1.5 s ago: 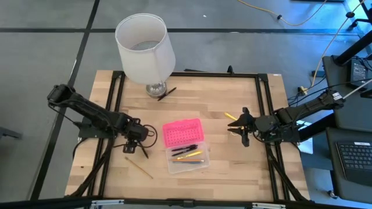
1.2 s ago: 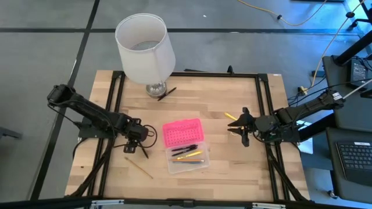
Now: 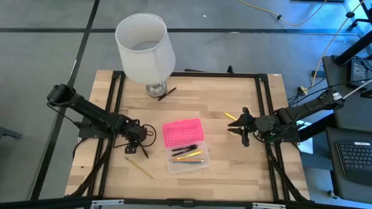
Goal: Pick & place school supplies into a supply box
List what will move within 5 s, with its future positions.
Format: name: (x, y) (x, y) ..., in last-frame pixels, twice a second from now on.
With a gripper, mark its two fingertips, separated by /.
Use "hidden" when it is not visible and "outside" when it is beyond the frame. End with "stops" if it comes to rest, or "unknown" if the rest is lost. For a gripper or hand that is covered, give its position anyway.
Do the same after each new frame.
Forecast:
black pen: (142, 149) (144, 148) (145, 142) (155, 146) (164, 150) (189, 147) (187, 150) stops
robot's left gripper: (138, 138)/(137, 146) (136, 141)/(136, 145) (135, 143)/(135, 145) (139, 146)/(139, 147) (157, 153)/(156, 154) (180, 150)/(181, 151) (180, 154)/(181, 155) (179, 154)/(179, 156) (179, 153)/(180, 156) (182, 146)/(183, 151) (186, 141)/(186, 146)

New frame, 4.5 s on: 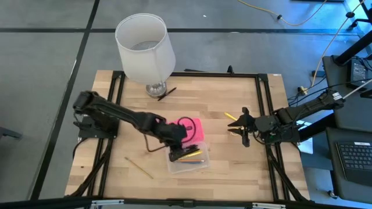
robot's left gripper: (182, 146)/(183, 151) (186, 141)/(186, 146) (189, 132)/(190, 139) (185, 122)/(188, 131) (166, 119)/(171, 125) (158, 108)/(162, 114) (163, 110)/(165, 115) (159, 104)/(163, 107) (157, 97)/(163, 100) (159, 97)/(165, 100) (159, 99)/(164, 102)

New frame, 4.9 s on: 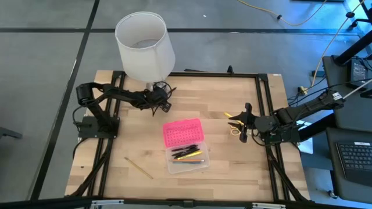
black pen: (167, 94) (167, 94) (168, 98) (177, 109) (186, 130) (188, 147) (187, 151) stops
robot's left gripper: (159, 99)/(164, 102) (161, 101)/(163, 103) (162, 103)/(162, 104) (169, 113)/(169, 113) (179, 134)/(179, 135) (180, 150)/(180, 151) (178, 152)/(179, 153) (178, 153)/(179, 155) (180, 156)/(180, 159) (175, 165)/(174, 169) (153, 148)/(151, 156)

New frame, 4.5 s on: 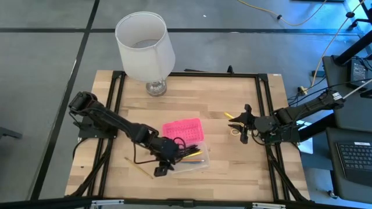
robot's left gripper: (175, 165)/(174, 169) (153, 148)/(151, 156) (136, 148)/(135, 155) (126, 151)/(124, 158) (127, 155)/(125, 162) (127, 155)/(124, 162) (126, 155)/(124, 162) (127, 155)/(124, 161) (126, 156)/(124, 159) (126, 158)/(125, 159) (129, 164)/(128, 164)

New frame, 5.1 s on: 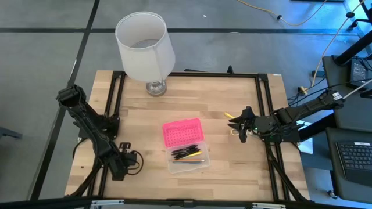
wooden pencil: (138, 165) (158, 158) (178, 151) (184, 152) (186, 155) (188, 157) stops
robot's left gripper: (129, 165)/(129, 165) (150, 160)/(150, 161) (171, 153)/(171, 153) (178, 160)/(178, 160) (175, 163)/(175, 163) (172, 165)/(172, 166) (174, 162)/(175, 165) (183, 141)/(184, 144) (183, 132)/(185, 135) stops
robot's right gripper: (228, 125)/(229, 121) (228, 124)/(229, 121) (228, 125)/(229, 121) (230, 125)/(232, 121) (230, 125)/(232, 121) (230, 127)/(231, 124) (230, 128)/(231, 125) (231, 122)/(234, 117) (227, 123)/(232, 117) (226, 118)/(231, 111) (226, 119)/(230, 113)

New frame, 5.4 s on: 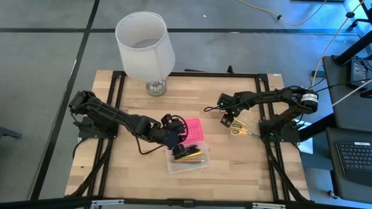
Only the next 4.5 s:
yellow marker: (235, 119) (235, 120) (235, 119) hidden hidden hidden (189, 158) (189, 159) (189, 159) (187, 162)
robot's left gripper: (185, 132)/(187, 135) (185, 131)/(187, 134) (185, 133)/(186, 136) (181, 130)/(182, 134) (179, 131)/(180, 134) (178, 133)/(178, 137) (177, 136)/(178, 139) stops
robot's right gripper: (227, 119)/(230, 115) (228, 118)/(229, 116) (228, 116)/(229, 114) (212, 116)/(212, 114) (191, 137)/(190, 134) (182, 158)/(182, 156) (183, 160)/(182, 157) stops

